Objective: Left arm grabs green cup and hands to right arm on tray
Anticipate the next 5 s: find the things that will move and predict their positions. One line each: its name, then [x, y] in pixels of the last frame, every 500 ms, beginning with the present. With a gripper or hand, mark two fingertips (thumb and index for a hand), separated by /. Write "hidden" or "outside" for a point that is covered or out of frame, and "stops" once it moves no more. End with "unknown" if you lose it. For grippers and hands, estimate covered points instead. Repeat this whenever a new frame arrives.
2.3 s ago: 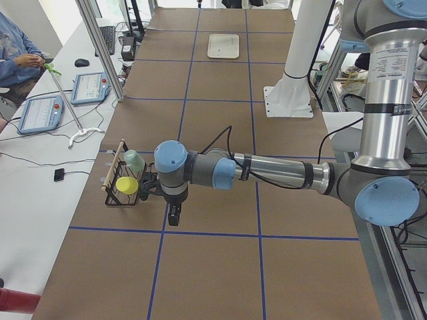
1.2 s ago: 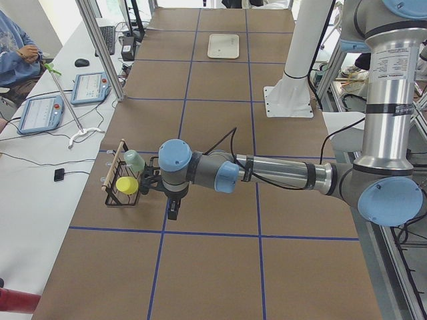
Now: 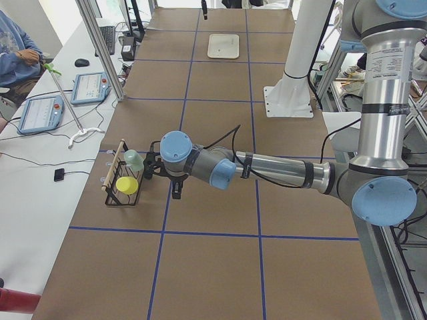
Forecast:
pale green cup: [134, 160] [134, 160] [134, 160] [134, 160] [135, 161] [134, 160] [132, 156] [130, 151] [133, 138] [146, 109] [153, 93]
robot's left gripper: [178, 192]/[180, 170] [173, 180]/[175, 160] [158, 165]/[159, 147] [145, 160]/[146, 144] [138, 163]/[141, 148] [133, 162]/[136, 147] [131, 164]/[134, 150] [131, 160]/[133, 150] [125, 145]/[128, 135] [132, 118]/[133, 108] [167, 82]/[164, 71]
robot's right gripper: [206, 20]/[205, 15] [206, 22]/[204, 18] [205, 23]/[204, 19] [205, 25]/[202, 20] [205, 26]/[203, 22] [205, 26]/[203, 22] [205, 26]/[202, 22] [205, 27]/[202, 23] [205, 28]/[202, 24] [202, 31]/[199, 26] [198, 35]/[196, 31]

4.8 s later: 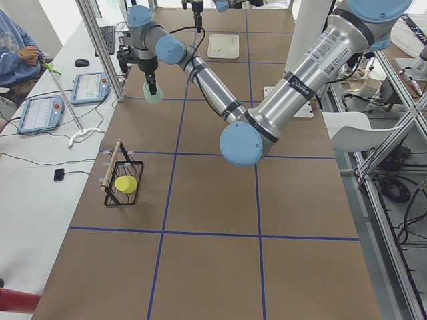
pale green cup: [153, 93] hidden hidden hidden hidden hidden [216, 19] [217, 19] [218, 20] stops
hand on the right: [35, 52]/[37, 58] [35, 52]/[37, 58] [34, 48]/[34, 51] [31, 42]/[29, 40] [30, 41]/[27, 37] [29, 42]/[26, 38] stops
robot's left gripper: [152, 96]/[150, 85] [181, 70]/[177, 59] [199, 54]/[195, 42] [208, 38]/[202, 26] [215, 36]/[208, 24] [219, 35]/[212, 24] [221, 32]/[214, 21] [222, 33]/[215, 22] [225, 32]/[217, 21] [224, 33]/[217, 23] [224, 35]/[216, 24]
robot's right gripper: [199, 32]/[197, 27] [197, 38]/[196, 35] [198, 37]/[199, 39] [201, 30]/[203, 37] [206, 24]/[209, 35] [211, 21]/[215, 35] [216, 20]/[220, 36] [218, 21]/[222, 37] [219, 23]/[223, 38] [221, 26]/[223, 34] [222, 30]/[222, 31]

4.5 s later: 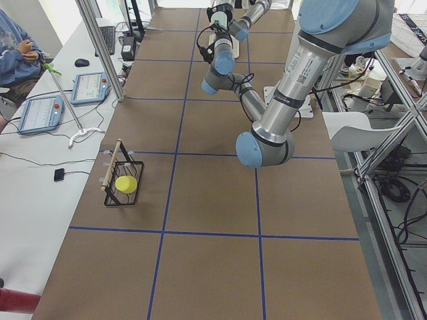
pale green cup: [220, 20] [221, 20] [221, 21] [210, 28] [201, 34] [196, 31] [192, 29] [191, 28] [210, 33] [214, 35] [219, 37]
robot's left gripper: [224, 33]/[217, 23] [224, 35]/[216, 24] [221, 42]/[211, 26] [204, 59]/[195, 42] [194, 86]/[188, 67] [190, 97]/[183, 79] [187, 99]/[180, 81] [182, 104]/[176, 86] [175, 120]/[171, 102] [172, 127]/[170, 109] [172, 127]/[170, 109]
robot's right gripper: [221, 26]/[223, 34] [222, 30]/[222, 31] [222, 28]/[223, 29] [209, 30]/[209, 31] [197, 33]/[197, 34] [192, 21]/[192, 21] [185, 21]/[186, 21] [190, 25]/[191, 25] [209, 30]/[209, 30] [218, 32]/[218, 32] [220, 33]/[220, 33]

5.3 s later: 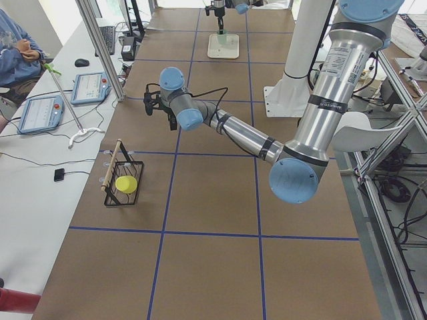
robot's left gripper: [172, 127]/[170, 109] [174, 124]/[171, 106] [176, 122]/[173, 105] [171, 129]/[172, 111] [175, 165]/[181, 147] [193, 197]/[200, 178] [200, 211]/[206, 190] [202, 209]/[206, 186] [205, 210]/[208, 187] [206, 214]/[209, 190] [203, 213]/[206, 190]
robot's right gripper: [221, 34]/[221, 34] [221, 35]/[221, 34] [220, 31]/[219, 27] [215, 17]/[214, 14] [214, 15]/[213, 11] [211, 5]/outside [209, 4]/outside [209, 6]/outside [214, 8]/[214, 2] stops

